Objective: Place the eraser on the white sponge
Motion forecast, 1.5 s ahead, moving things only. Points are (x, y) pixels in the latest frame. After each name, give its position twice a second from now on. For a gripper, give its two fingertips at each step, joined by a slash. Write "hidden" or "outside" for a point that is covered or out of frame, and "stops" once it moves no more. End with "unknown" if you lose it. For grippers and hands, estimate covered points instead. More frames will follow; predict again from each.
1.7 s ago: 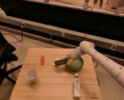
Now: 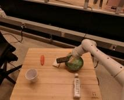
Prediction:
black rectangular eraser: (63, 60) (63, 60) (63, 59) (60, 59)
robot's right gripper: (69, 62)/(68, 57) (69, 62)/(68, 57) (70, 62)/(69, 56) (68, 64)/(64, 53)

